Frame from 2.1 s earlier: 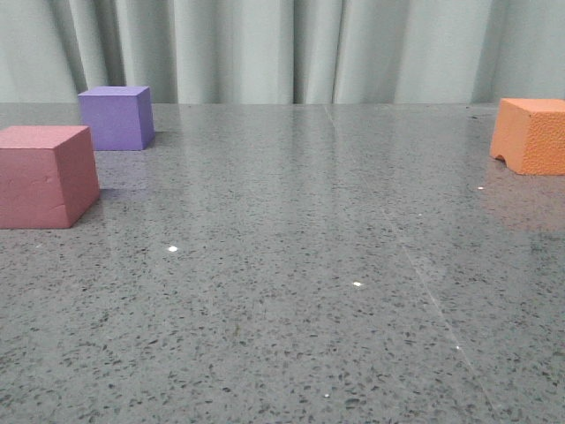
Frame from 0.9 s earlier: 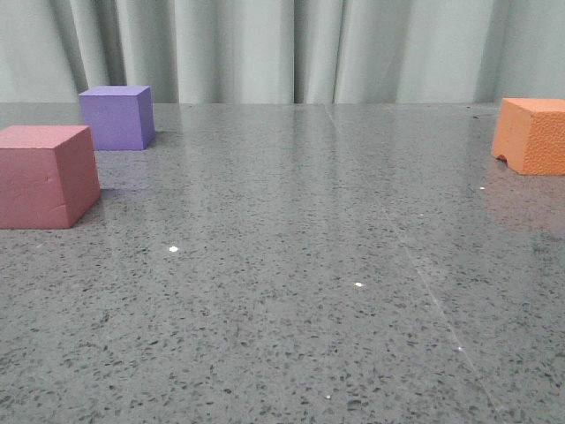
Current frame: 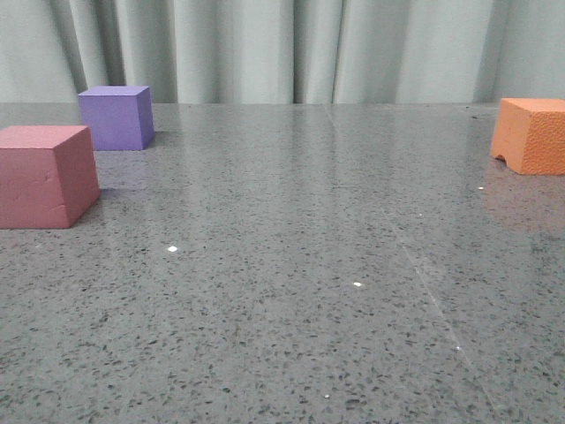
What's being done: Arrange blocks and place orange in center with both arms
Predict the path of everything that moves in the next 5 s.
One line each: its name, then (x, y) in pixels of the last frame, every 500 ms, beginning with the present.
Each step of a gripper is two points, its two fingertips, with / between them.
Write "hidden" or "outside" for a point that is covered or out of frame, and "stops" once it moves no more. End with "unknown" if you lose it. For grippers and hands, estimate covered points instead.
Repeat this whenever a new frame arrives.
orange block: (538, 136) (538, 136) (538, 136) (538, 136) (538, 136) (538, 136) (530, 126) (430, 75) (354, 72) (309, 106) (263, 140)
right gripper: outside outside outside (522, 49)/(563, 55) (511, 86)/(563, 91) (495, 139)/(563, 141) (495, 128)/(563, 128) (391, 76)/(471, 71) (311, 71)/(398, 67) (265, 103)/(355, 104) (219, 135)/(311, 141)

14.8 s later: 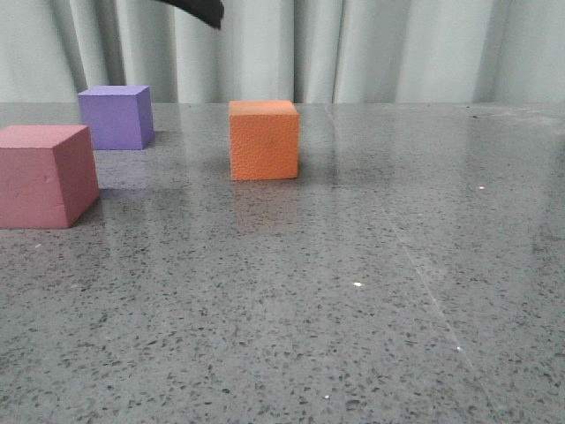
orange block: (263, 140) (263, 140) (263, 140) (263, 140) (251, 134) (221, 13) (103, 54) (67, 82) (79, 121) (85, 130) (88, 131)
left gripper: (219, 29)/(309, 0) (215, 51)/(311, 33) (215, 65)/(313, 52) (217, 140)/(311, 136) (217, 147)/(287, 155) (183, 20)/(260, 31) (61, 59)/(146, 72) (25, 87)/(109, 100) (37, 125)/(117, 140) (41, 126)/(120, 140) (42, 117)/(119, 129)

